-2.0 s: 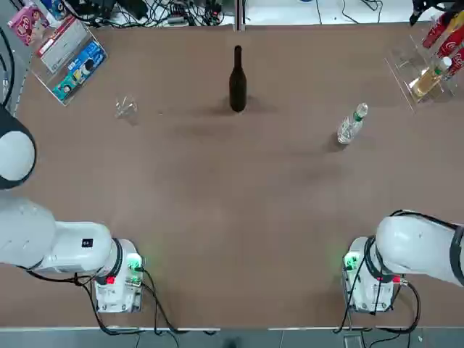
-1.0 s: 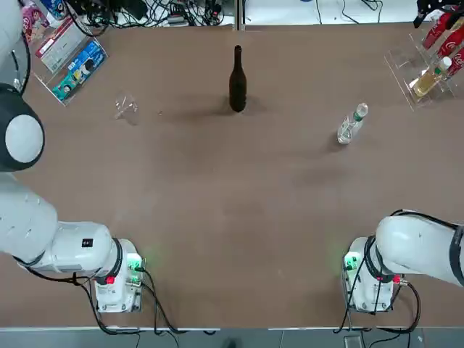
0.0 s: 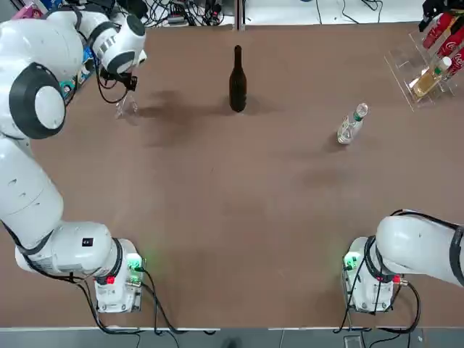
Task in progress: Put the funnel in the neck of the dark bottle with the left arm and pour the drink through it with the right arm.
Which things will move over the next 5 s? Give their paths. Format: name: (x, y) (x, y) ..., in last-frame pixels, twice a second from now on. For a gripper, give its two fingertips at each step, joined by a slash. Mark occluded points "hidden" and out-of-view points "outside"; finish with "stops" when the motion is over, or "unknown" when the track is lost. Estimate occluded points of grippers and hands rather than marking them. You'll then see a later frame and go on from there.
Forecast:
clear funnel: (126, 109) (126, 109) (126, 109) (135, 71) (169, 45) (203, 19) (228, 18) (235, 22) (237, 25) (238, 28) (239, 30)
left gripper: (133, 91)/(116, 86) (133, 100)/(117, 96) (127, 101)/(123, 99) (130, 65)/(126, 63) (163, 40)/(160, 37) (196, 15)/(193, 11) (219, 13)/(217, 8) (226, 15)/(224, 10) (228, 17)/(227, 11) (228, 19)/(230, 10) (229, 20)/(232, 10)
right gripper: (420, 30)/(424, 10) (424, 32)/(428, 11) (429, 32)/(436, 13) (437, 57)/(439, 38) (419, 78)/(419, 58) (400, 98)/(398, 78) (380, 120)/(377, 98) (369, 131)/(369, 108) (364, 134)/(364, 111) (359, 136)/(360, 113) (355, 137)/(356, 115)

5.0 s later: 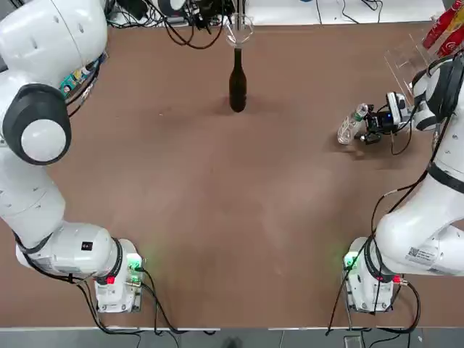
clear plastic drink bottle: (352, 125) (351, 125) (351, 124) (351, 123) (350, 123) (348, 123) (354, 107) (362, 86) (370, 65) (359, 42) (341, 31)
left gripper: (229, 20)/(232, 10) (217, 31)/(217, 18) (204, 42)/(203, 27) (192, 52)/(188, 35) (203, 51)/(202, 32) (214, 49)/(216, 29) (220, 52)/(225, 30) (224, 56)/(233, 31) (229, 59)/(241, 33) (234, 53)/(243, 38) (239, 46)/(242, 41)
right gripper: (355, 137)/(356, 115) (353, 136)/(354, 116) (350, 136)/(352, 117) (348, 135)/(350, 118) (347, 133)/(349, 119) (346, 131)/(348, 120) (352, 115)/(353, 104) (359, 96)/(360, 84) (366, 76)/(367, 64) (354, 50)/(354, 41) (335, 35)/(336, 26)

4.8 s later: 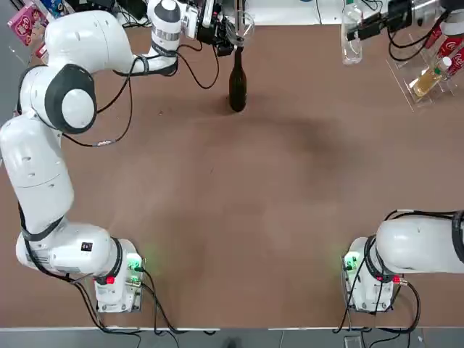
clear plastic drink bottle: (352, 32) (325, 29) (305, 38) (286, 47) (265, 52) (252, 57) (243, 66) (240, 68) (240, 66) (241, 64) (248, 52)
right gripper: (347, 37)/(347, 28) (318, 31)/(319, 22) (297, 38)/(301, 29) (277, 45)/(283, 35) (257, 48)/(268, 40) (243, 53)/(259, 50) (235, 60)/(253, 61) (233, 61)/(251, 64) (233, 59)/(251, 62) (233, 58)/(251, 61) (240, 47)/(257, 47)

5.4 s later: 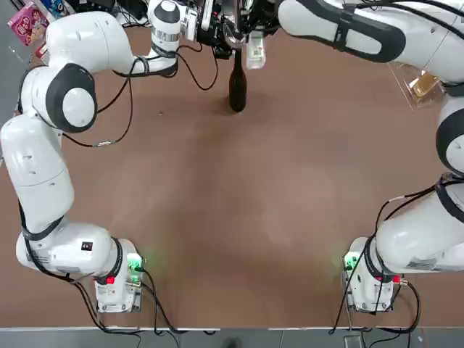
clear plastic drink bottle: (256, 41) (281, 22) (324, 4) (358, 8) (367, 30) (365, 58) (360, 88) (356, 107) (354, 116) (352, 119) (351, 123)
left gripper: (235, 55)/(242, 37) (233, 59)/(239, 33) (203, 58)/(208, 36) (171, 51)/(171, 36) outside outside outside outside outside outside outside
right gripper: (246, 38)/(263, 33) (272, 20)/(287, 13) outside (361, 15)/(373, 10) (360, 34)/(369, 27) (359, 67)/(363, 55) (354, 99)/(357, 85) (351, 117)/(353, 103) (350, 125)/(352, 111) (348, 128)/(350, 114) (349, 132)/(351, 117)

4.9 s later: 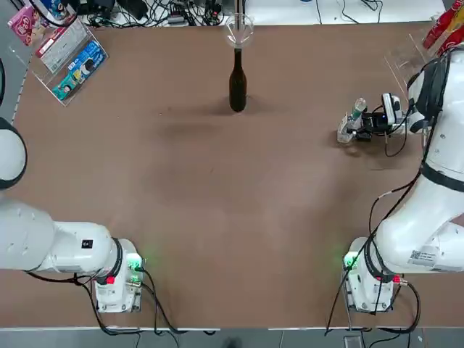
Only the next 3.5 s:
right gripper: (347, 131)/(349, 117) (354, 134)/(355, 117) (361, 136)/(361, 117) (368, 138)/(366, 117) (386, 130)/(381, 112) (416, 90)/(410, 77) (431, 41)/(428, 28) (421, 17)/(424, 3)

